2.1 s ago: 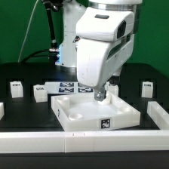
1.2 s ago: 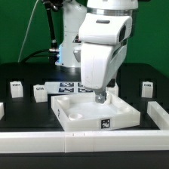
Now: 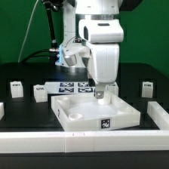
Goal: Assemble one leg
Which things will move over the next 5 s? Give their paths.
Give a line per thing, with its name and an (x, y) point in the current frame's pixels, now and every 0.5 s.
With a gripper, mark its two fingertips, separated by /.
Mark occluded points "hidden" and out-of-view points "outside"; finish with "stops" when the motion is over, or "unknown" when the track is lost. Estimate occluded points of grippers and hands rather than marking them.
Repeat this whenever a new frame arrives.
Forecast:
white square tabletop: (95, 111) (95, 111) (95, 111) (95, 111) (95, 112) (92, 113) (94, 113) (107, 116) (121, 118) (124, 119) (124, 119)
gripper: (98, 96)/(92, 87) (97, 97)/(91, 87) (91, 100)/(85, 90) (82, 108)/(77, 97) (80, 105)/(78, 99) (79, 103)/(79, 102) (85, 103)/(84, 102) (107, 107)/(107, 106) (110, 109)/(110, 108) (111, 113)/(108, 104) (111, 114)/(108, 103)

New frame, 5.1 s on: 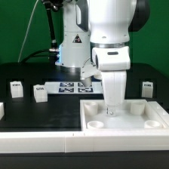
gripper: (111, 114)/(108, 103) (116, 92)/(115, 83) (114, 91)/(121, 83) (116, 89)/(137, 85) (119, 88)/(144, 86) (134, 85)/(158, 84) (130, 84)/(155, 84) (131, 83)/(154, 83) (129, 82)/(152, 82) (135, 84)/(158, 85) (134, 87)/(156, 87)

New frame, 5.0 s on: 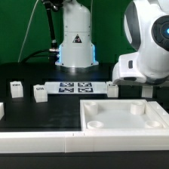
white table leg: (147, 90) (147, 90) (147, 90) (147, 79) (149, 72) (141, 70) (141, 68) (140, 70) (139, 70) (142, 79) (145, 84)
gripper: (134, 87)/(156, 87) (138, 87)/(153, 87) (141, 87)/(150, 87) (141, 74)/(151, 74) (145, 70)/(155, 70) (134, 71)/(144, 70) (138, 69)/(149, 68) (133, 71)/(144, 70) (131, 71)/(143, 70) (134, 82)/(147, 81) (138, 90)/(152, 88)

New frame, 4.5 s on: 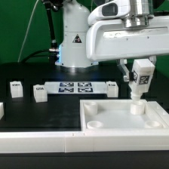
white table leg: (142, 79) (145, 84) (148, 89) (152, 96) (155, 101) (155, 101) (154, 102) (153, 103) (152, 105) stops
gripper: (134, 82)/(147, 81) (138, 90)/(152, 88) (140, 92)/(154, 91) (142, 102)/(155, 100) (146, 103)/(160, 102) (147, 102)/(161, 100) (144, 105)/(158, 104) (142, 110)/(155, 108) (133, 111)/(163, 108) (133, 111)/(164, 107) (132, 100)/(165, 96)

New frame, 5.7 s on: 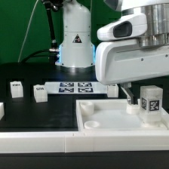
white square tabletop: (120, 119) (121, 118) (122, 118) (124, 119) stops
white table leg: (151, 106) (152, 106) (152, 105) (153, 106) (154, 106) (157, 107) (158, 107) (157, 107) (156, 107) stops
gripper: (136, 103)/(167, 97) (137, 104)/(167, 98) (147, 102)/(162, 100) (145, 102)/(160, 102) (146, 100)/(156, 103) (142, 100)/(161, 104) (138, 102)/outside (139, 106)/outside (146, 106)/(165, 104) (147, 106)/(162, 105) (149, 105)/(164, 106)

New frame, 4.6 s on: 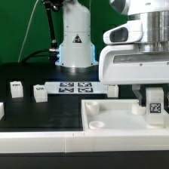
gripper: (147, 106)/(163, 105) (150, 105)/(163, 107) (155, 103)/(162, 107) (151, 101)/(167, 109) (141, 103)/outside (139, 105)/outside (141, 106)/(167, 105) (147, 106)/(161, 105) (148, 106)/(163, 107) (154, 106)/(162, 109) (155, 105)/(163, 109)

